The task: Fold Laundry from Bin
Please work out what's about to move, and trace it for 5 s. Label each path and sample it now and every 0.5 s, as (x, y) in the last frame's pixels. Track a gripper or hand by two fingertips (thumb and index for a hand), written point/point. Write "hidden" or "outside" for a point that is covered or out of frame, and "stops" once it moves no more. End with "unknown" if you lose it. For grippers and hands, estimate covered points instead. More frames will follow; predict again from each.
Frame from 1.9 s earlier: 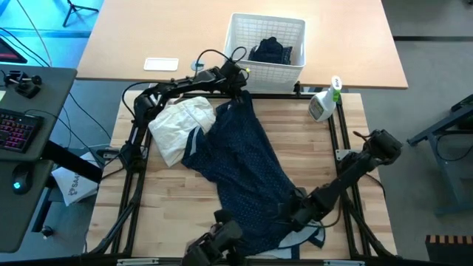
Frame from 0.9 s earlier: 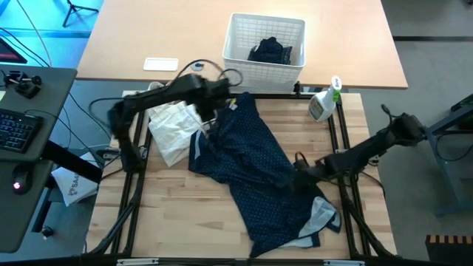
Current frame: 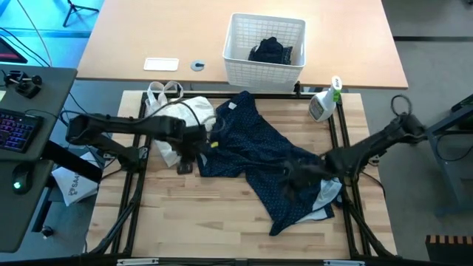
navy dotted shirt: (268, 163) (268, 163) (269, 163) (264, 172) (259, 181) (256, 186) (257, 187) (257, 188) (265, 185) stops
robot's left gripper: (193, 158)/(193, 161) (209, 164)/(207, 171) (209, 168)/(208, 170) (184, 167)/(184, 167) (209, 134)/(209, 134) (236, 126)/(235, 127) (228, 117)/(228, 122) (224, 139)/(225, 144) (236, 107)/(236, 110) (222, 133)/(222, 136) (226, 132)/(226, 132)
robot's right gripper: (278, 185)/(279, 184) (274, 226)/(278, 220) (281, 234)/(283, 233) (298, 263)/(298, 262) (299, 259)/(299, 259) (298, 258)/(298, 258) (312, 236)/(315, 233) (289, 245)/(293, 242) (305, 247)/(308, 246) (288, 243)/(291, 241) (282, 233)/(284, 231)

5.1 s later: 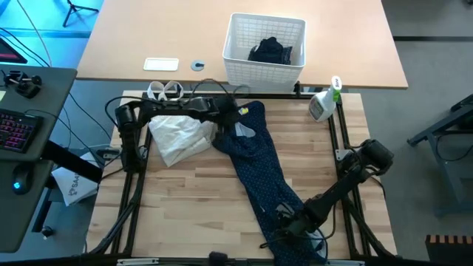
navy dotted shirt: (266, 185) (266, 185) (266, 185) (268, 185) (261, 175) (256, 168) (256, 168) (256, 168) (256, 168) (254, 171) (249, 177)
robot's left gripper: (229, 123)/(229, 123) (230, 108)/(230, 108) (223, 134)/(224, 138) (226, 136)/(226, 136) (241, 98)/(241, 98) (226, 85)/(228, 90) (231, 144)/(230, 149) (242, 225)/(238, 230) (254, 222)/(248, 231) (250, 225)/(249, 226) (250, 233)/(250, 233)
robot's right gripper: (282, 235)/(284, 233) (278, 236)/(281, 234) (276, 205)/(278, 202) (272, 200)/(274, 198) (270, 202)/(272, 200) (266, 188)/(268, 186) (291, 214)/(286, 201) (295, 227)/(287, 216) (289, 219)/(282, 210) (274, 224)/(273, 223) (269, 230)/(269, 230)

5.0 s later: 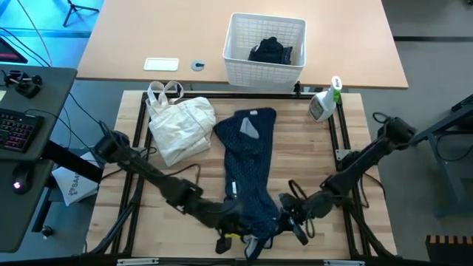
navy dotted shirt: (249, 177) (248, 172) (248, 163) (247, 157) (247, 156) stops
robot's left gripper: (250, 233)/(250, 233) (246, 190)/(247, 190) (233, 140)/(233, 140) (235, 120)/(235, 120) (227, 116)/(230, 121) (227, 137)/(229, 142) (224, 154)/(226, 160) (234, 153)/(236, 160) (229, 164)/(231, 171) (236, 178)/(235, 186) (238, 186)/(237, 195)
robot's right gripper: (269, 230)/(269, 230) (263, 195)/(263, 195) (265, 137)/(265, 137) (267, 124)/(267, 124) (272, 121)/(278, 116) (248, 146)/(251, 142) (247, 102)/(248, 101) (269, 133)/(271, 132) (264, 120)/(264, 120) (267, 193)/(263, 184) (259, 199)/(257, 187)

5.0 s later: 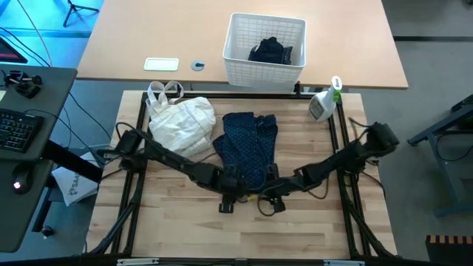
navy dotted shirt: (248, 153) (247, 154) (251, 163) (251, 175) (253, 173) (254, 171) (252, 171) (251, 171) (251, 171) (248, 174) (234, 120)
robot's left gripper: (238, 186)/(237, 195) (234, 192)/(234, 196) (237, 183)/(237, 183) (237, 165)/(237, 165) (232, 151)/(235, 155) (243, 167)/(245, 171) (235, 161)/(236, 163) (222, 168)/(224, 170) (206, 145)/(207, 148) (194, 120)/(195, 122) (182, 111)/(183, 113)
robot's right gripper: (259, 199)/(257, 187) (262, 191)/(261, 188) (270, 187)/(270, 187) (269, 166)/(269, 166) (270, 155)/(272, 152) (264, 158)/(265, 155) (263, 161)/(264, 160) (256, 149)/(257, 144) (249, 162)/(248, 152) (246, 162)/(246, 161) (234, 108)/(234, 108)

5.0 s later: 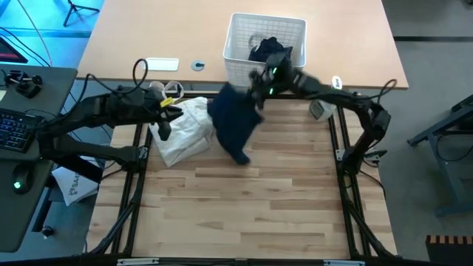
navy dotted shirt: (234, 120) (242, 85) (250, 50) (261, 33) (271, 48) stops
hand on the right: outside outside outside (302, 189)/(311, 181) (311, 199)/(321, 188) (316, 197)/(325, 188) (305, 198)/(314, 189) outside outside outside outside
robot's left gripper: (182, 111)/(183, 113) (185, 94)/(186, 96) (184, 77)/(186, 79) (185, 74)/(187, 75) (186, 75)/(188, 76) (187, 75)/(189, 77) (186, 73)/(188, 74) (168, 87)/(168, 88) (164, 118)/(164, 118) (177, 128)/(177, 128) (188, 137)/(188, 137)
robot's right gripper: (234, 108)/(234, 108) outside outside (270, 7)/(270, 7) (280, 42)/(282, 42) (287, 24)/(291, 24) (274, 51)/(274, 51) (273, 35)/(273, 35) (273, 79)/(273, 79) (307, 99)/(307, 99) (320, 117)/(320, 117)

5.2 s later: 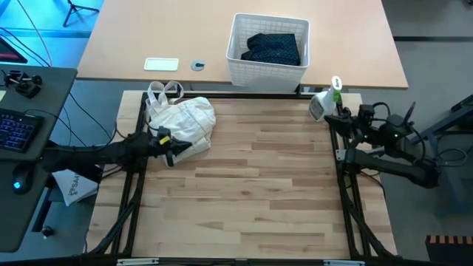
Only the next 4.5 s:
robot's left gripper: (192, 144)/(192, 144) (192, 158)/(192, 158) (186, 151)/(186, 151) stops
robot's right gripper: (323, 117)/(323, 117) (321, 118)/(321, 118) (318, 122)/(318, 122) (318, 122)/(318, 122) (319, 125)/(319, 125) (298, 148)/(298, 148) (297, 157)/(297, 157) stops

